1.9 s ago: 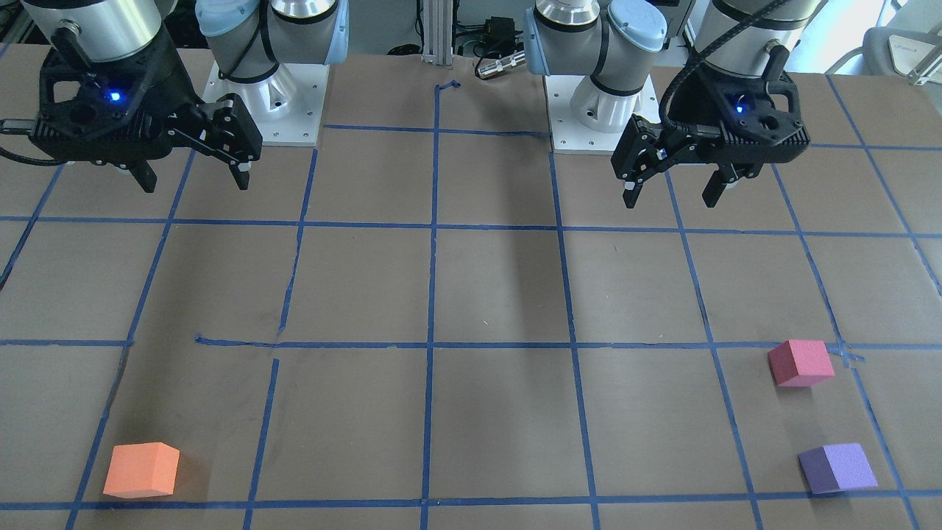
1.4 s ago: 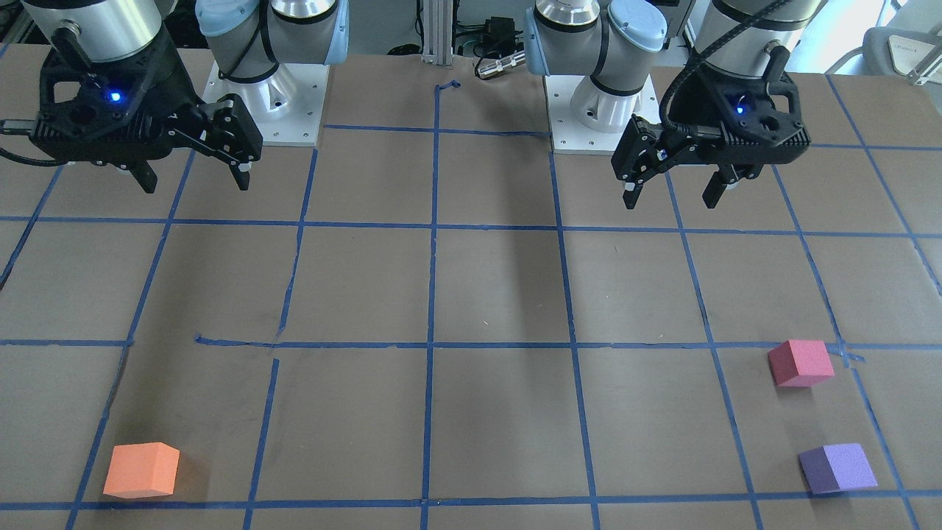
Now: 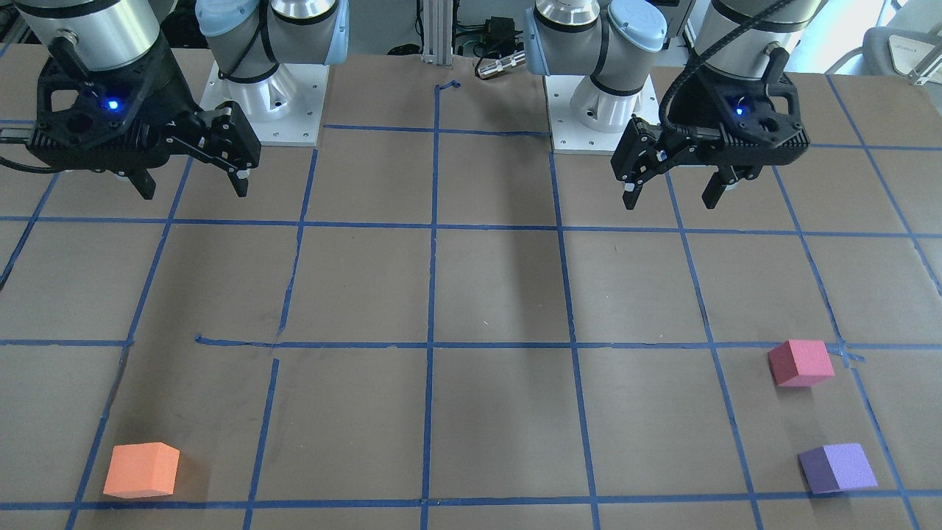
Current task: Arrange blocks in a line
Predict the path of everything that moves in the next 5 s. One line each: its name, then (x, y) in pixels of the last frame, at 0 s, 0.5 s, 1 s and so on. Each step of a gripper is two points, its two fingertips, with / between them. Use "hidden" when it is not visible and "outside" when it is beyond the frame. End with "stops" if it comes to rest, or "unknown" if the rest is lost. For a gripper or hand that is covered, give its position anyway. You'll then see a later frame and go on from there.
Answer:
orange block: (143, 470) (143, 470) (143, 470) (143, 470) (143, 470) (143, 470) (143, 470) (158, 469) (180, 469) (243, 459) (356, 440)
robot's right gripper: (240, 190)/(154, 192) (228, 216)/(144, 217) (173, 280)/(92, 276) (148, 376)/(67, 385) (148, 438)/(70, 453) (162, 457)/(90, 468) (171, 462)/(102, 473) (173, 463)/(111, 473) (166, 468)/(122, 474) (273, 452)/(230, 452) (379, 431)/(339, 428)

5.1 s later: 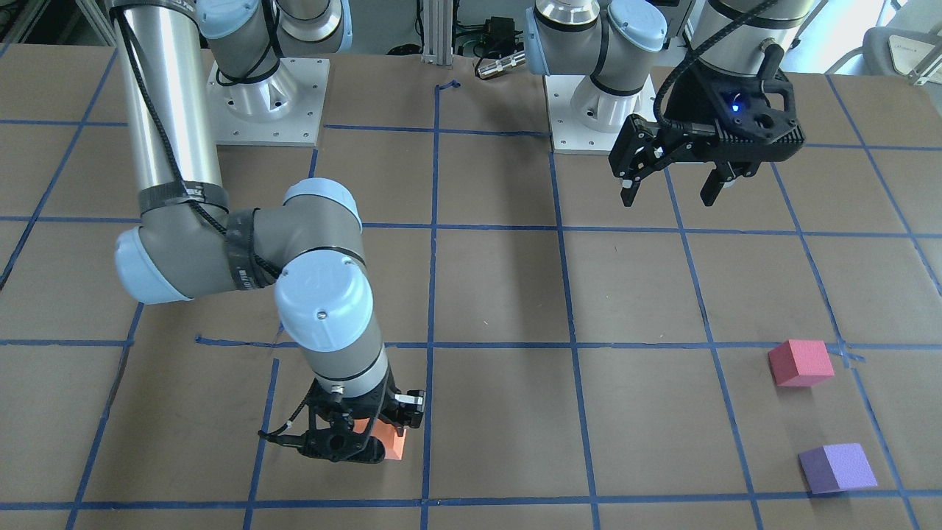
orange block: (380, 436) (433, 430) (453, 428) stops
robot's left gripper: (700, 203)/(627, 204) (700, 204)/(628, 204) (701, 204)/(629, 204) (700, 205)/(628, 206) (704, 208)/(631, 208) (709, 240)/(635, 241) (656, 336)/(587, 339) (569, 399)/(507, 405) (515, 431)/(455, 434) (479, 434)/(421, 439) (485, 443)/(428, 447)
robot's right gripper: (396, 429)/(356, 426) (461, 428)/(423, 424) (469, 427)/(432, 422) (480, 422)/(422, 414) (446, 398)/(380, 390) (315, 328)/(234, 327) (216, 268)/(129, 263) (250, 227)/(167, 225) (263, 211)/(181, 209) (257, 206)/(174, 204) (254, 206)/(171, 204)

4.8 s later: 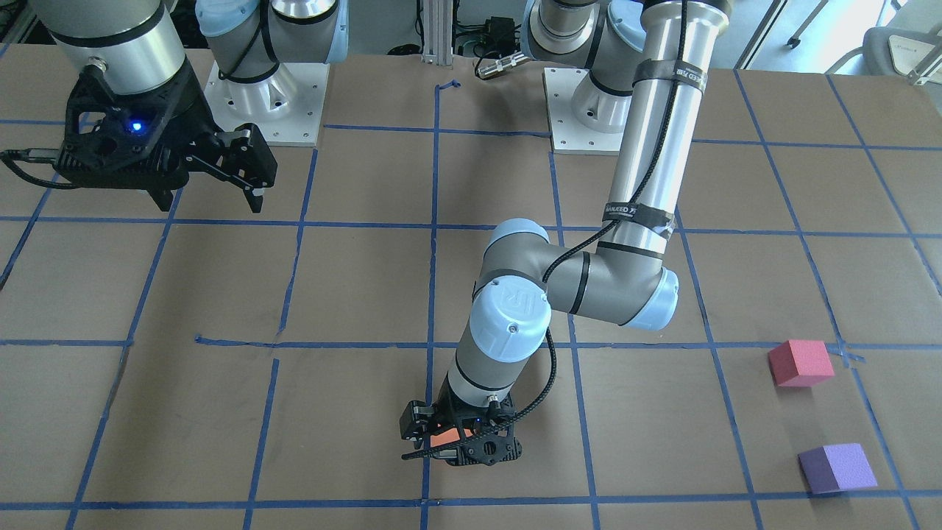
orange block: (453, 428) (453, 428) (458, 426) (568, 428) (706, 430) (782, 426) (814, 416) (842, 408) (830, 406) (826, 405) (821, 403)
robot's left gripper: (474, 438)/(417, 444) (495, 447)/(441, 449) (479, 441)/(446, 442) (563, 441)/(530, 444) (719, 454)/(686, 458) (836, 442)/(802, 441) (848, 437)/(815, 433) (854, 431)/(821, 426) (841, 432)/(810, 426) stops
robot's right gripper: (255, 206)/(172, 204) (255, 206)/(171, 204) (255, 206)/(172, 204) (255, 206)/(172, 204) (254, 209)/(170, 207) (253, 211)/(169, 209) (251, 216)/(166, 214) (245, 224)/(159, 221) (243, 221)/(156, 217) stops

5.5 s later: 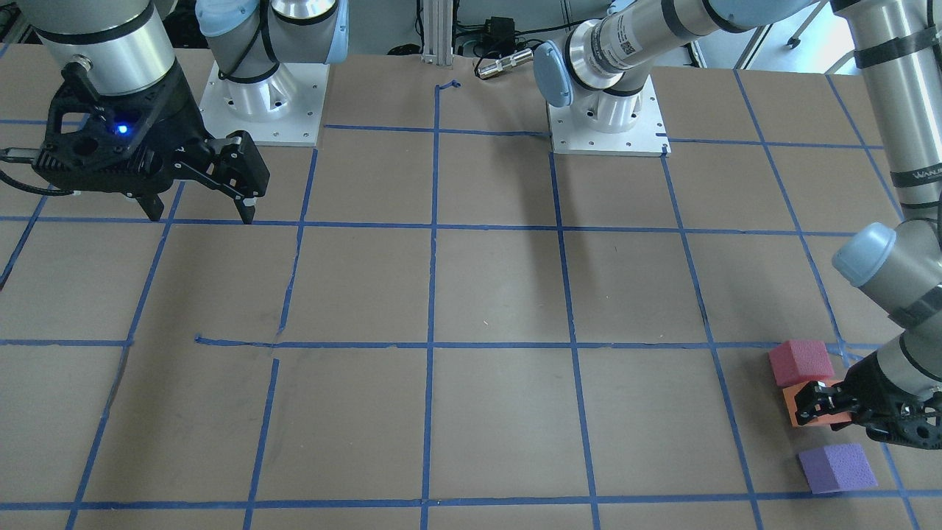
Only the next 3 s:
robot's left gripper: (827, 426)/(799, 422) (823, 426)/(794, 422) (846, 427)/(793, 419) (862, 409)/(804, 400) (817, 350)/(748, 343) (671, 245)/(599, 242) (675, 198)/(601, 199)
robot's right gripper: (247, 217)/(162, 214) (251, 217)/(167, 215) (256, 213)/(175, 211) (255, 213)/(173, 210) (253, 209)/(171, 207) (257, 198)/(175, 197) (268, 190)/(189, 190)

